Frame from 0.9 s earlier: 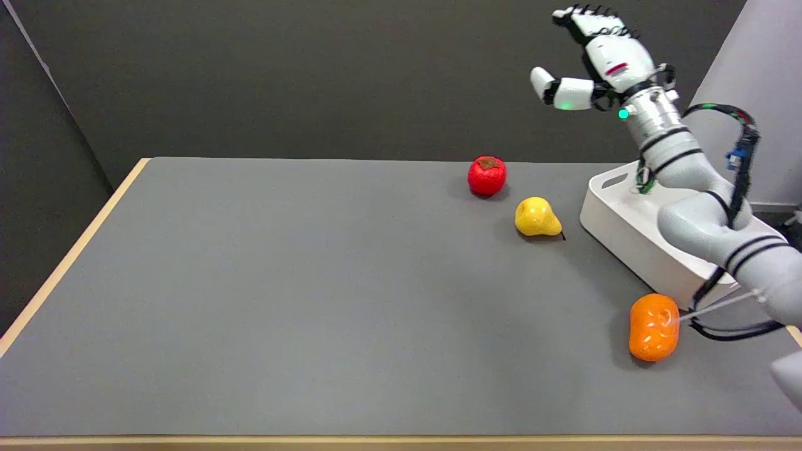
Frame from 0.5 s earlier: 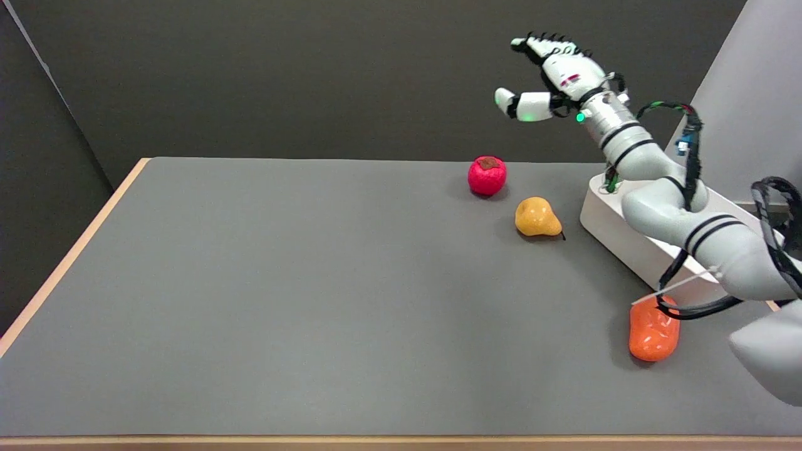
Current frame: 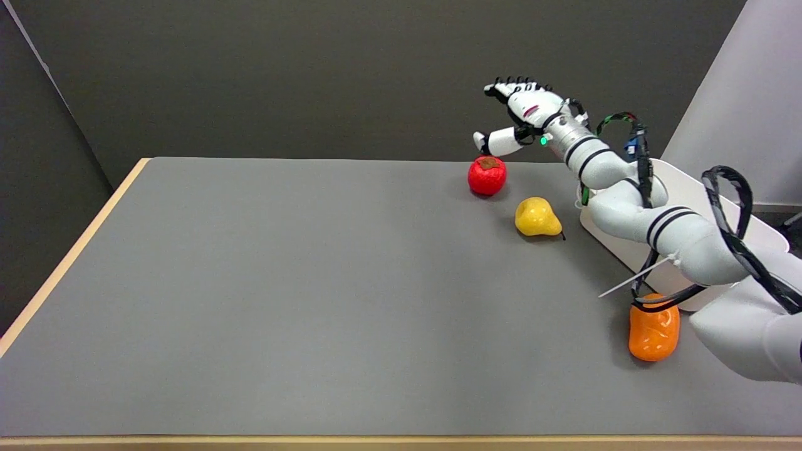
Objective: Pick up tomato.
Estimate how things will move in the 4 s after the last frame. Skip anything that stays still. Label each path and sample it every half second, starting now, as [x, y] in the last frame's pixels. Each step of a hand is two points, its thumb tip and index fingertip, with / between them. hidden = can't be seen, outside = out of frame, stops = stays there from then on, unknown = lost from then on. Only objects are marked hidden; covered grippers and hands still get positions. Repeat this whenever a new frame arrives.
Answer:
red tomato: [487, 177] [487, 177] [487, 177] [487, 177] [484, 179] [481, 182] [478, 176] [482, 144] [487, 116]
white five-fingered robot hand: [476, 135]/[485, 89] [464, 155]/[471, 114] [458, 172]/[465, 134] [457, 184]/[463, 147] [471, 205]/[462, 154] [485, 215]/[461, 163] [477, 206]/[465, 159] [474, 173]/[473, 123] [477, 147]/[479, 93]

